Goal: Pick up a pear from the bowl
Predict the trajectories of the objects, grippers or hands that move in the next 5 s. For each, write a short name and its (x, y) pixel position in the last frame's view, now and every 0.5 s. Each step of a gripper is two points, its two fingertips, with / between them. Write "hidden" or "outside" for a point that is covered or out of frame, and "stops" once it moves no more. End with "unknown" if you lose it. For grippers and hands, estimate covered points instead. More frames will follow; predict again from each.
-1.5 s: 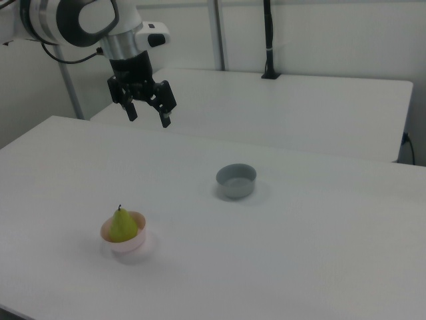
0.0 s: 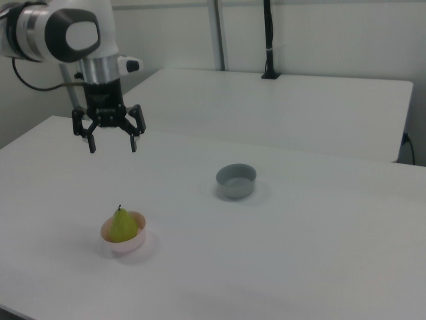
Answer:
green pear: (123, 227) (123, 227) (123, 227) (121, 226) (119, 218) (126, 184) (163, 182) (199, 179) (231, 192) (251, 219) (256, 229)
gripper: (133, 151)/(96, 152) (127, 185)/(93, 186) (130, 210)/(99, 210) (127, 220)/(110, 220) (125, 213)/(109, 212) (128, 171)/(112, 170) (130, 138)/(113, 137) (188, 148)/(170, 146) (245, 186)/(228, 184) (263, 216)/(246, 213) (266, 223)/(246, 219)

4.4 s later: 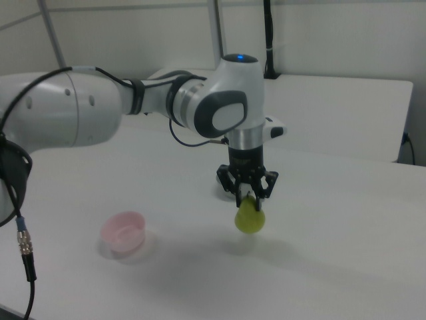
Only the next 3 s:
green pear: (250, 215) (255, 227) stops
gripper: (258, 209)/(241, 206) (264, 222)/(248, 220) (274, 208)/(240, 204) (232, 151)/(197, 146) (171, 129)/(140, 121) (154, 125)/(123, 118) (164, 125)/(133, 119)

